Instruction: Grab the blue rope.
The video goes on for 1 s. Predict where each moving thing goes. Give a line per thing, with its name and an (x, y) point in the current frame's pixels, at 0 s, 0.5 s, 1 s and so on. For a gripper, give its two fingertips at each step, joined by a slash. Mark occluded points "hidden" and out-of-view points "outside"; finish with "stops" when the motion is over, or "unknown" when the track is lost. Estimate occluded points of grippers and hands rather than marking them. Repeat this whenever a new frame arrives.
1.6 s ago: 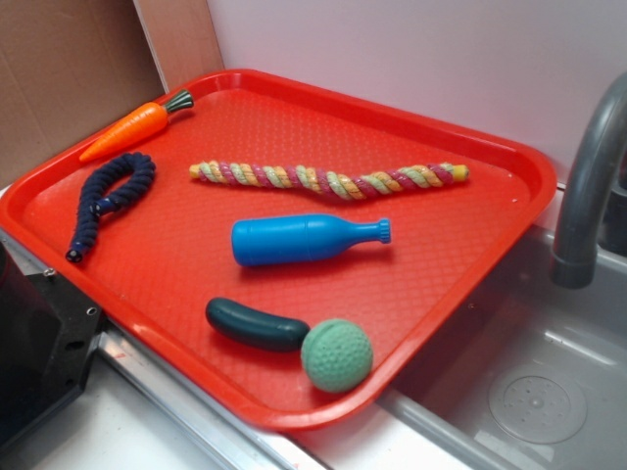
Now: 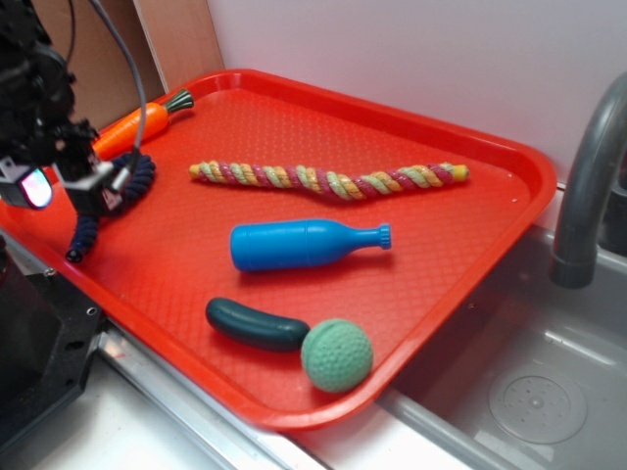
dark blue rope: (111, 194) (112, 192) (109, 180)
robot's right gripper: (50, 206)/(110, 210) (84, 232)/(135, 242) (65, 232)/(92, 240)

